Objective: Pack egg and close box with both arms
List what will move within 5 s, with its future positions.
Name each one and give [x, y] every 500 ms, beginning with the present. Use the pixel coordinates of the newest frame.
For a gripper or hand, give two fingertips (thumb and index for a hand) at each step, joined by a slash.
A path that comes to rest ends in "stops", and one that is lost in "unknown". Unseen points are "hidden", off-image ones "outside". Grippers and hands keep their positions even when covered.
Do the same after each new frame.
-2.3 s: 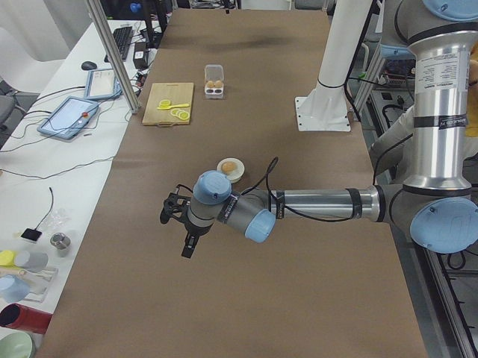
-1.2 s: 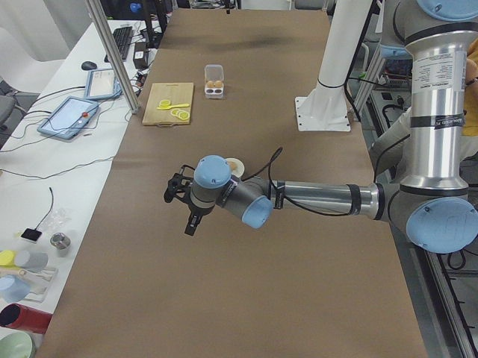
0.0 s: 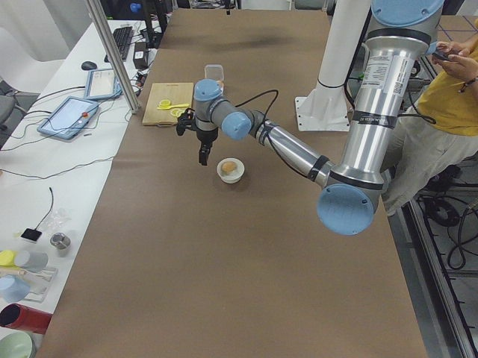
robot's left gripper: [205, 165]/[210, 148] [215, 164]/[220, 148] [222, 166]/[226, 151] [220, 174]/[225, 158] [221, 172]/[225, 157] [229, 178]/[232, 162] [232, 179]/[234, 162] [230, 174]/[231, 158] stops

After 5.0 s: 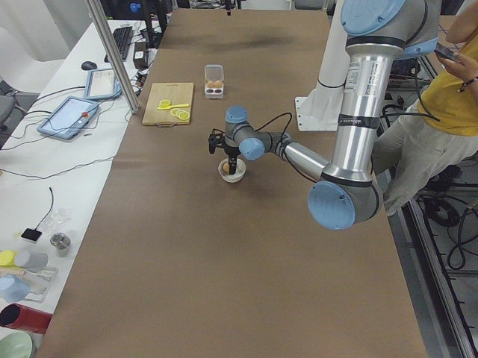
brown egg: [229, 167] [229, 167] [229, 167] [228, 167] [228, 168] [228, 168] [227, 168] [227, 168] [227, 166] [225, 160] [219, 142]
hand on the right: [453, 54]/[437, 55] [452, 54]/[436, 56] [452, 54]/[436, 57] [451, 55]/[435, 57] [450, 55]/[434, 57] [449, 56]/[434, 57] outside outside outside [437, 44]/[429, 52] [441, 42]/[434, 49]
robot's left gripper: [232, 174]/[232, 160] [231, 174]/[232, 160] [231, 175]/[231, 161] [231, 174]/[231, 161] [231, 175]/[231, 162] [230, 177]/[230, 164] [229, 175]/[230, 164] [229, 173]/[230, 165] [229, 172]/[230, 164] [228, 167]/[228, 158] [223, 148]/[223, 140]

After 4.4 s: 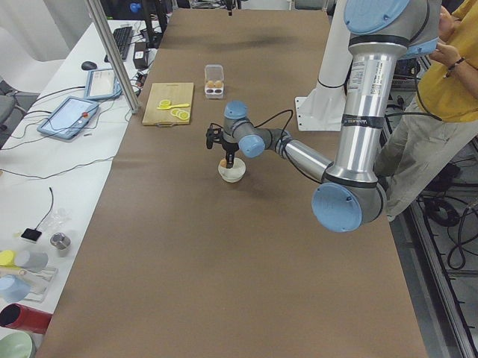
brown egg: [226, 163] [220, 145] [215, 125] [212, 109] [212, 98] [212, 87] [210, 88] stops
hand on the right: [436, 45]/[429, 52] [440, 43]/[433, 50] [444, 38]/[437, 44] [446, 36]/[438, 42] [445, 38]/[438, 43] [444, 40]/[437, 45] [444, 41]/[436, 46] [443, 43]/[435, 48] stops
robot's left gripper: [228, 168]/[229, 160] [224, 152]/[224, 144] [216, 129]/[216, 121] [215, 111]/[217, 104] [214, 100]/[216, 93] [215, 91]/[217, 84] [211, 90]/[214, 84] [211, 87]/[215, 82] [213, 90]/[217, 85] stops

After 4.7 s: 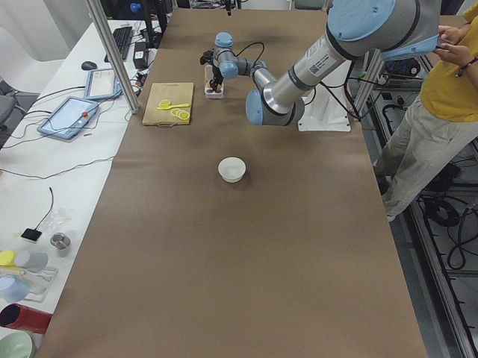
hand on the right: [441, 46]/[433, 51] [443, 46]/[434, 50] [444, 46]/[435, 50] [445, 45]/[436, 50] [445, 45]/[436, 49] [445, 44]/[436, 48] [446, 44]/[437, 48] [447, 43]/[438, 48] [451, 44]/[441, 50] stops
robot's left gripper: [215, 91]/[220, 86] [214, 88]/[219, 84] [214, 89]/[219, 84] [213, 88]/[222, 79] [213, 91]/[222, 80] [208, 108]/[217, 96] [199, 129]/[206, 115] [190, 162]/[196, 144] [197, 200]/[202, 180] [200, 209]/[205, 188] [200, 208]/[205, 188]
robot's right gripper: [230, 15]/[230, 9] [230, 16]/[230, 9] [230, 16]/[230, 9] [230, 16]/[230, 9] [230, 16]/[230, 9] [230, 15]/[230, 9] [230, 15]/[230, 9] [230, 15]/[230, 9] [231, 15]/[231, 9] [231, 18]/[231, 14] [229, 27]/[228, 24]

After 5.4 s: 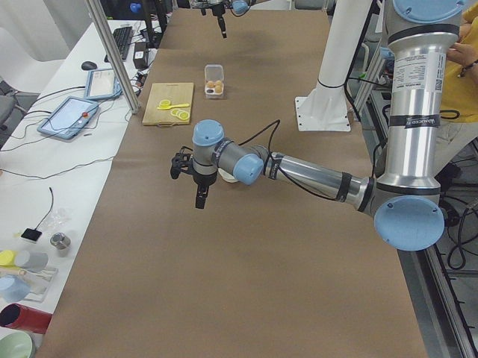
robot's right gripper: [225, 37]/[224, 34] [221, 49]/[220, 47] [216, 57]/[216, 56] [215, 63]/[214, 63] [215, 67]/[215, 67] [213, 69]/[213, 69] [210, 73]/[210, 73] [201, 66]/[200, 65] [198, 48]/[198, 44] [205, 28]/[204, 24] [213, 16]/[212, 10]

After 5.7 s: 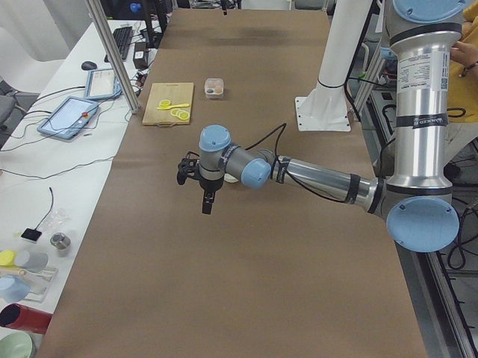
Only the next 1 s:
robot's left gripper: [207, 212]/[212, 191] [198, 226]/[202, 203] [186, 242]/[191, 217]

